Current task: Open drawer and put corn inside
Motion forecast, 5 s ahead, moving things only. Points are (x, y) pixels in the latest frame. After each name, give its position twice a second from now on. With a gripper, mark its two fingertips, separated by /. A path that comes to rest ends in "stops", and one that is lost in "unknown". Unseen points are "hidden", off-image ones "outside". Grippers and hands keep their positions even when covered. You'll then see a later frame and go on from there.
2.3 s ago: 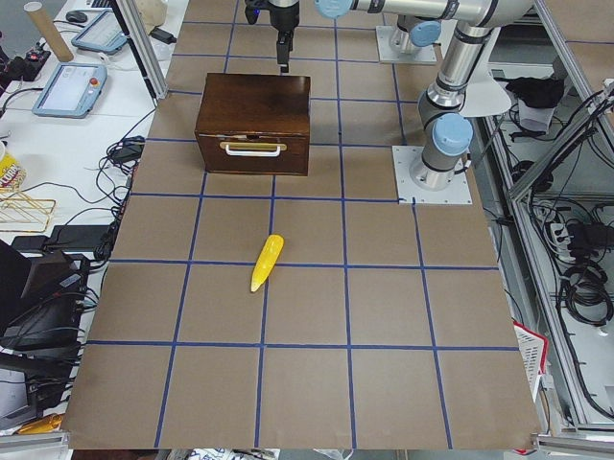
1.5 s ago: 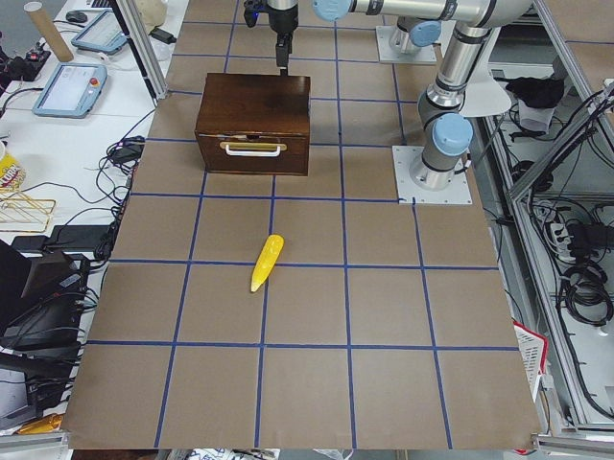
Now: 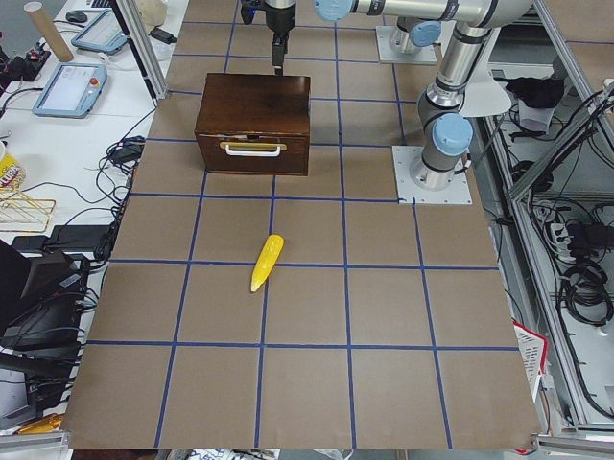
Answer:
robot's left gripper: (280, 76)/(283, 56) (275, 103)/(281, 82) (273, 130)/(281, 107) (272, 141)/(280, 117) (265, 154)/(274, 130) (253, 169)/(262, 145) (251, 173)/(260, 149) stops

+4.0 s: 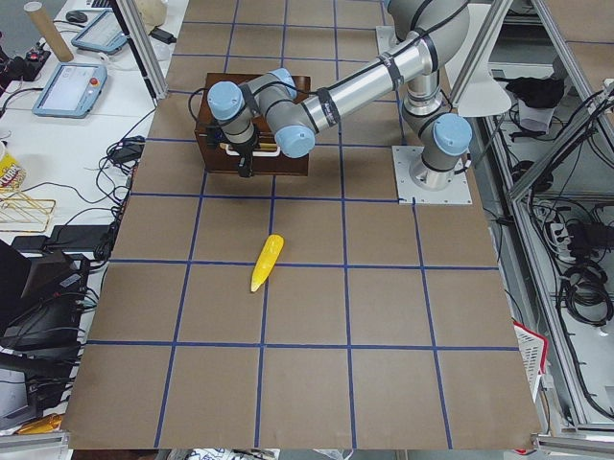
wooden drawer with white handle: (253, 140) (253, 140) (253, 140) (253, 140) (253, 142) (253, 143) (253, 147) (252, 156) stops
robot's left gripper: (252, 175)/(257, 150) (253, 176)/(257, 151) (252, 175)/(256, 150) (252, 177)/(256, 152) (253, 178)/(257, 153) (252, 182)/(256, 156) (252, 188)/(255, 162) (253, 201)/(256, 174) (255, 210)/(258, 182) (254, 213)/(257, 186) (257, 227)/(267, 200)

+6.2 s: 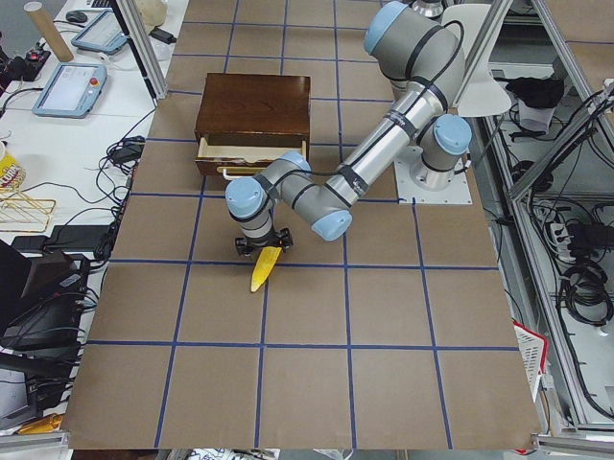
yellow corn cob: (267, 262) (267, 262) (267, 262) (268, 263) (268, 263) (267, 262) (257, 255) (252, 226) (250, 189) (250, 160) (252, 146)
robot's left gripper: (255, 256)/(284, 250) (253, 258)/(282, 256) (255, 257)/(283, 257) (260, 259)/(282, 261) (263, 262)/(275, 263) (262, 261)/(271, 262) (256, 257)/(264, 257) (241, 228)/(250, 227) (240, 186)/(248, 183) (246, 161)/(252, 156) (249, 146)/(253, 140)

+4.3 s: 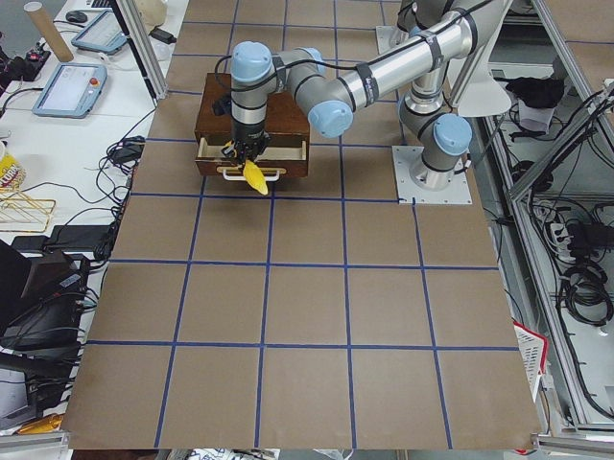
yellow corn cob: (248, 169) (251, 149) (253, 144) (255, 139) (257, 136) (266, 145) (266, 147) (263, 147) (260, 148) (255, 152) (251, 156)
robot's left gripper: (243, 169)/(250, 165) (248, 153)/(253, 148) (250, 141)/(252, 135) (254, 142)/(254, 136) (255, 142)/(256, 136) (254, 146)/(256, 128) (253, 144)/(255, 125) (250, 134)/(253, 113) (251, 101)/(254, 82) (263, 71)/(268, 52) (273, 67)/(278, 49)

